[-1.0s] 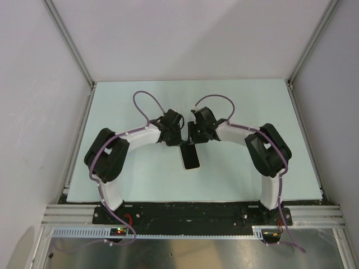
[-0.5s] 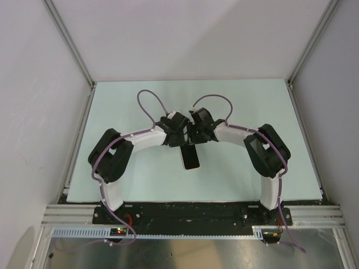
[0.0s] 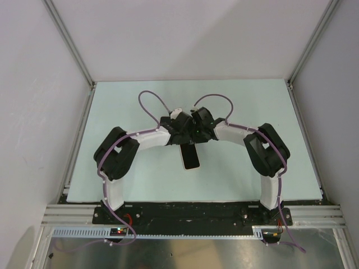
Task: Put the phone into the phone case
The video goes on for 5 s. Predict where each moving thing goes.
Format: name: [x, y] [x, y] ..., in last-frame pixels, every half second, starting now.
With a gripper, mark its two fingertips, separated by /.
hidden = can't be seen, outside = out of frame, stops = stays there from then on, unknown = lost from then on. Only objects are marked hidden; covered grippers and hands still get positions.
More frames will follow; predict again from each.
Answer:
robot's left gripper: [187, 143]/[187, 143] [187, 142]/[187, 142] [186, 145]/[186, 145] [175, 148]/[179, 147] [174, 152]/[178, 152] [172, 153]/[178, 153] [176, 153]/[181, 153] [177, 152]/[182, 151] [178, 152]/[183, 151] [178, 151]/[183, 151] [163, 146]/[181, 143]
robot's right gripper: [189, 144]/[196, 143] [189, 145]/[197, 144] [192, 148]/[202, 148] [196, 149]/[208, 150] [195, 149]/[207, 151] [190, 150]/[202, 151] [191, 150]/[199, 150] [194, 147]/[199, 148] [195, 145]/[199, 145] [192, 149]/[202, 148] [197, 144]/[214, 144]

